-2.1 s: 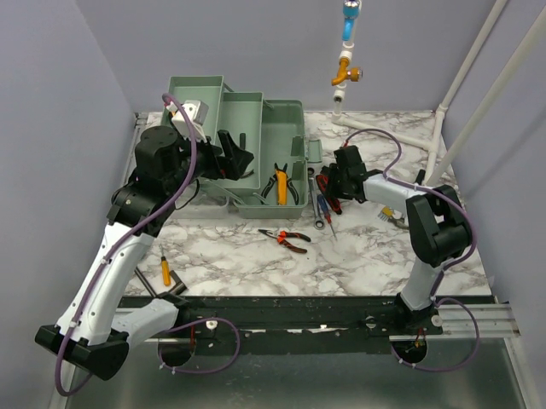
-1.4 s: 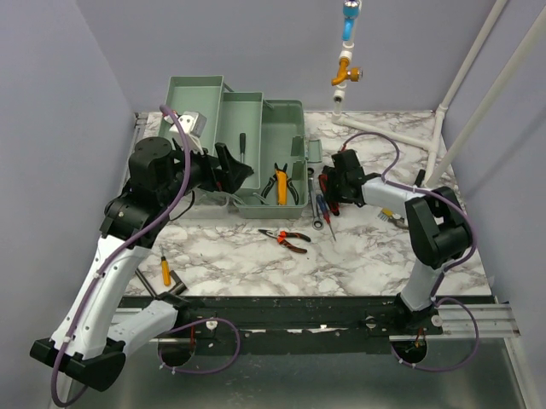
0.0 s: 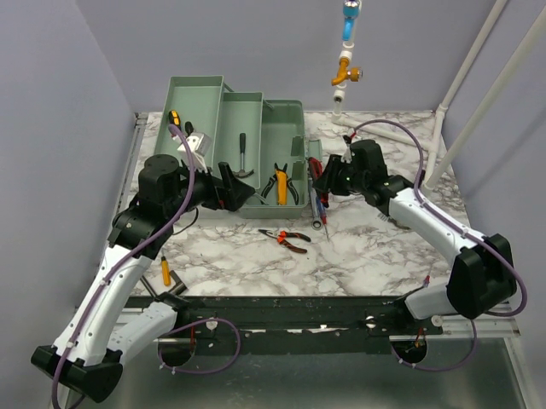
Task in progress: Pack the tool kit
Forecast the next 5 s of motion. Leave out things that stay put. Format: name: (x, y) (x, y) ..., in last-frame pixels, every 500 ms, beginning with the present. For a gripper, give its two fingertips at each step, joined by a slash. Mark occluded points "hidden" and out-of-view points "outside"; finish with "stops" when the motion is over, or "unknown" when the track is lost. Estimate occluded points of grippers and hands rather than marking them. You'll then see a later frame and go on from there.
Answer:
red and black utility knife: (319, 181) (284, 184) (267, 194) (253, 199) (253, 199) (253, 199) (253, 199) (253, 199) hidden hidden hidden
blue and red screwdriver: (323, 216) (323, 216) (323, 216) (323, 216) (323, 216) (323, 216) (325, 215) (329, 213) (325, 214) (319, 217) (308, 203)
robot's left gripper: (228, 183)/(253, 188) (204, 190)/(234, 194) (210, 220)/(237, 221) (240, 233)/(260, 239) (256, 237)/(275, 251) (250, 236)/(267, 252) (248, 238)/(265, 253) (253, 240)/(272, 253) (285, 209)/(307, 212) (304, 197)/(326, 195) (314, 195)/(315, 194)
robot's right gripper: (314, 185)/(323, 186) (275, 187)/(283, 188) (271, 186)/(287, 187) (287, 169)/(305, 170) (334, 204)/(351, 206) (322, 221)/(335, 221) (321, 217)/(327, 218) (330, 214)/(332, 214) (328, 211)/(329, 211) (319, 214)/(320, 213) (314, 214)/(319, 213)

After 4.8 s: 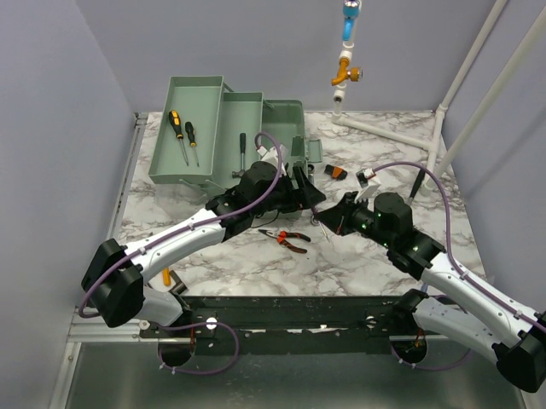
blue and red screwdriver: (318, 217) (296, 187) hidden (251, 161) stops
stubby green screwdriver: (142, 247) hidden hidden (142, 247) hidden hidden hidden hidden hidden (138, 235) (143, 220)
robot's left gripper: (306, 199)/(324, 196) (296, 174)/(298, 174) (239, 109)/(243, 110) (240, 133)/(253, 136) (225, 142)/(252, 144) (158, 196)/(185, 172) (121, 259)/(123, 226) (144, 258)/(137, 230) (144, 260)/(132, 235) (138, 251)/(135, 244) (129, 236)/(125, 227)
robot's right gripper: (317, 214)/(318, 213) (314, 211)/(329, 208) (320, 208)/(335, 205) (321, 212)/(338, 211) (319, 220)/(337, 220) (317, 222)/(335, 222) (303, 219)/(320, 217) (297, 224)/(313, 221) (292, 223)/(308, 221) stops

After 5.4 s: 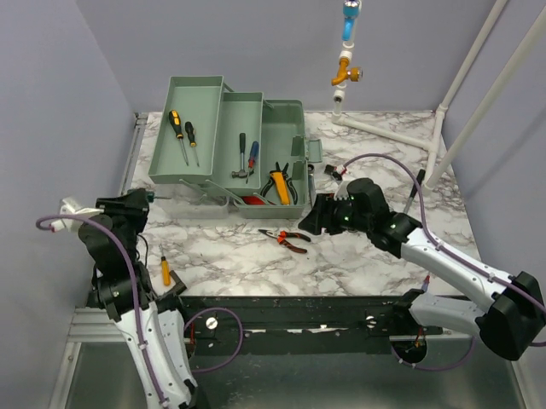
stubby green screwdriver: (149, 197) hidden hidden hidden hidden hidden (228, 169) stops
red and black long-nose pliers: (287, 239) (287, 239) (287, 239) (287, 239) (287, 239) (287, 239) (287, 238) (284, 244) (283, 226) (284, 179) (279, 167)
robot's left gripper: (138, 197)/(141, 189) (213, 140)/(222, 138) (236, 127)/(246, 128) (236, 144)/(245, 146) (225, 140)/(250, 146) (217, 153)/(249, 158) (197, 194)/(228, 199) (197, 217)/(226, 223) (195, 218)/(224, 224) (188, 221)/(218, 225) (181, 224)/(211, 225)
robot's right gripper: (300, 224)/(315, 222) (316, 225)/(331, 225) (330, 226)/(346, 228) (321, 241)/(341, 241) (309, 251)/(327, 249) (294, 251)/(308, 245) (288, 251)/(298, 245) (285, 257)/(288, 255) (289, 243)/(292, 241) (283, 194)/(287, 193) (271, 176)/(274, 177)

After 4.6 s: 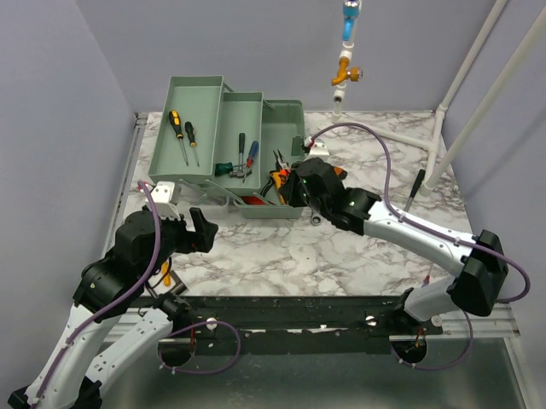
red and black long-nose pliers: (284, 173) (279, 167) (273, 160) (269, 168) (270, 167) (272, 165) (272, 166) (274, 167) stops
robot's left gripper: (187, 222)/(216, 225) (180, 224)/(211, 225) (178, 224)/(209, 225) (178, 224)/(209, 224) (159, 213)/(193, 210) (118, 201)/(156, 186) (128, 192)/(156, 172) (124, 183)/(143, 159) (135, 179)/(144, 156) (160, 169)/(170, 152) (167, 173)/(172, 168)
robot's right gripper: (281, 189)/(285, 189) (273, 176)/(276, 177) (269, 169)/(272, 170) (266, 157)/(277, 160) (289, 149)/(312, 153) (298, 179)/(316, 181) (307, 187)/(307, 188) stops

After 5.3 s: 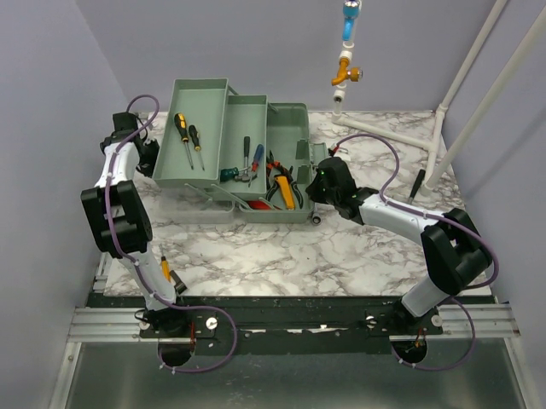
red and black utility knife: (258, 204) (258, 204) (256, 205) (256, 207) (250, 213) (240, 223) (236, 227) hidden hidden hidden hidden
blue and red screwdriver: (255, 164) (256, 164) (257, 164) (261, 164) (259, 169) (252, 175) hidden hidden hidden (254, 172) (254, 172)
stubby green screwdriver: (233, 173) (235, 168) (238, 160) (246, 156) hidden hidden hidden hidden hidden hidden hidden
green toolbox with clear lid: (236, 153) (235, 154) (235, 155) (234, 155) (230, 158) (224, 160) (225, 161) (234, 167) (243, 174) stops
robot's left gripper: (169, 174)/(170, 173) (163, 171)/(163, 171) (159, 166)/(160, 166) (159, 163)/(159, 163) (157, 148)/(158, 148) (174, 135)/(175, 135) (201, 136)/(202, 136) (233, 134)/(247, 139) (240, 162)/(256, 167) (200, 152)/(226, 150) (195, 156)/(215, 148)
robot's right gripper: (309, 190)/(309, 191) (308, 190)/(309, 190) (304, 191)/(305, 191) (304, 191)/(305, 191) (295, 194)/(296, 194) (277, 209)/(281, 209) (277, 202)/(291, 203) (305, 190)/(322, 194) (320, 188)/(339, 192) (311, 171)/(332, 178) (304, 169)/(316, 182)

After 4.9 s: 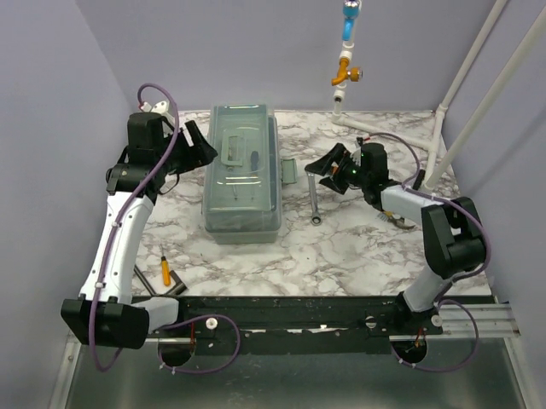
robot's left gripper: (195, 159)/(216, 152) (205, 144)/(222, 134) (212, 144)/(229, 136) (214, 142)/(229, 134) (215, 141)/(229, 134) (215, 141)/(229, 134) (213, 141)/(229, 133) (197, 150)/(218, 143) (203, 152)/(221, 145) (209, 151)/(226, 144) (209, 151)/(227, 143)
robot's right gripper: (307, 168)/(320, 181) (289, 169)/(297, 182) (280, 165)/(283, 177) (282, 162)/(284, 175) (283, 160)/(285, 169) (285, 162)/(286, 165) (300, 146)/(301, 146) (307, 165)/(307, 165) (289, 169)/(289, 169) (278, 175)/(278, 175) (289, 168)/(289, 168)

